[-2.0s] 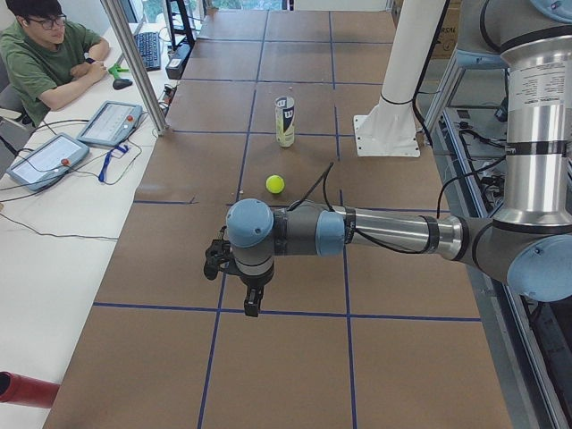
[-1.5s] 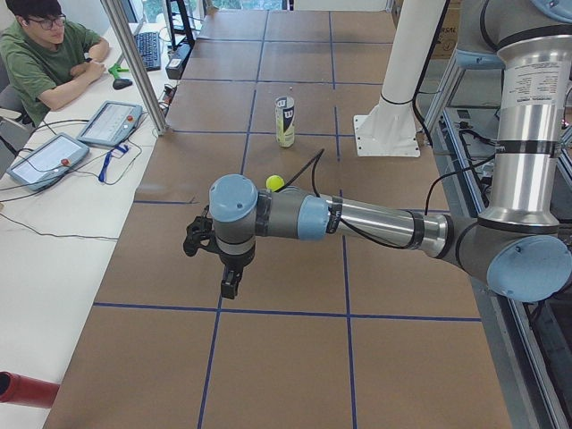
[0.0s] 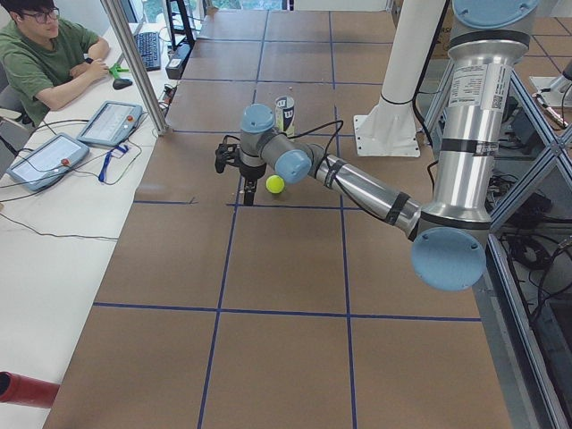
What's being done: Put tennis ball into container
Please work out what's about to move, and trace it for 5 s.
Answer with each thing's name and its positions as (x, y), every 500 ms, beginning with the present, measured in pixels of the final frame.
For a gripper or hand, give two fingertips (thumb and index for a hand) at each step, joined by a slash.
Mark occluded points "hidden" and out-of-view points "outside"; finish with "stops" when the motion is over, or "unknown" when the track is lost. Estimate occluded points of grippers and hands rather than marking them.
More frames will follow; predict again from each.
yellow tennis ball: (275, 184) (275, 184) (275, 184) (275, 184) (275, 184) (275, 184) (274, 183) (272, 176) (267, 149) (267, 121) (271, 101)
human hand on the left: (102, 62)/(109, 68) (81, 47)/(88, 49) (60, 32)/(66, 29) (42, 25)/(41, 21) (35, 29)/(30, 22) (36, 38)/(38, 24) stops
robot's left gripper: (247, 207)/(251, 184) (264, 190)/(264, 169) (270, 185)/(269, 166) (276, 190)/(275, 172) (280, 194)/(279, 176) (279, 194)/(278, 177) (278, 195)/(278, 178) (276, 189)/(276, 177) (270, 165)/(270, 153) (272, 132)/(271, 120) (276, 110)/(273, 99)

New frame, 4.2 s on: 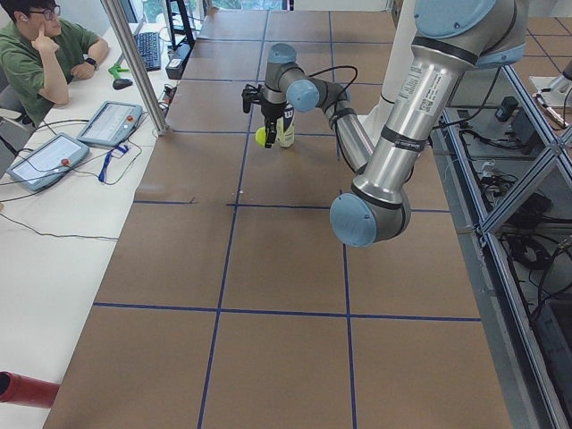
yellow tennis ball: (265, 137) (269, 107) (273, 98) (276, 90) (279, 98) (283, 105) (284, 109) stops
human hand on the left: (37, 40)/(43, 25) (38, 38)/(43, 23) (34, 37)/(38, 22) (30, 37)/(33, 22) (33, 37)/(39, 25) (36, 38)/(44, 27) (32, 36)/(43, 26) (27, 34)/(41, 26) (31, 35)/(43, 30) (52, 33)/(60, 27) (76, 31)/(80, 23)
human hand on the right: (75, 67)/(71, 73) (75, 67)/(71, 73) (75, 67)/(71, 73) (75, 67)/(71, 73) (75, 67)/(71, 73) (75, 67)/(71, 73) (75, 67)/(71, 73) (75, 67)/(71, 73) (75, 67)/(71, 73) (79, 50)/(75, 51) (83, 30)/(80, 24)
robot's left gripper: (269, 149)/(268, 138) (274, 120)/(272, 109) (278, 104)/(274, 93) (282, 101)/(278, 91) (285, 103)/(281, 93) (286, 103)/(281, 92) (286, 103)/(281, 89) (274, 117)/(274, 102) (238, 158)/(247, 141) (218, 221)/(231, 199) (241, 284)/(249, 253)

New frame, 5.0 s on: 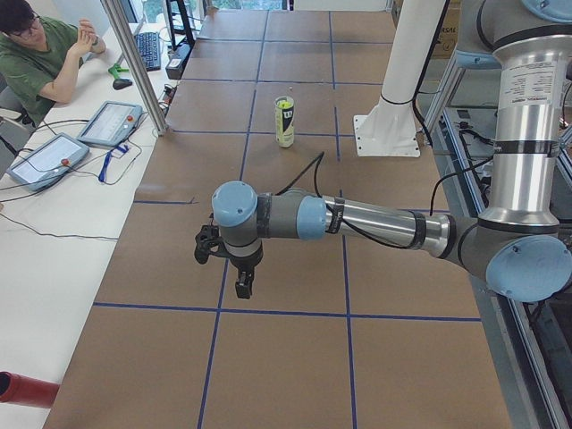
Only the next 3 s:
human hand on the left: (79, 31)/(81, 22) (76, 38)/(77, 28) (69, 36)/(73, 28) (63, 34)/(70, 27) (62, 33)/(70, 27) (62, 34)/(70, 28) (64, 38)/(70, 30)
human hand on the right: (83, 28)/(80, 21) (79, 30)/(76, 26) (74, 37)/(68, 31) (70, 42)/(63, 36) (70, 43)/(64, 35) (68, 45)/(67, 35) (63, 48)/(71, 35)
robot's left gripper: (245, 288)/(252, 257) (257, 302)/(262, 269) stops

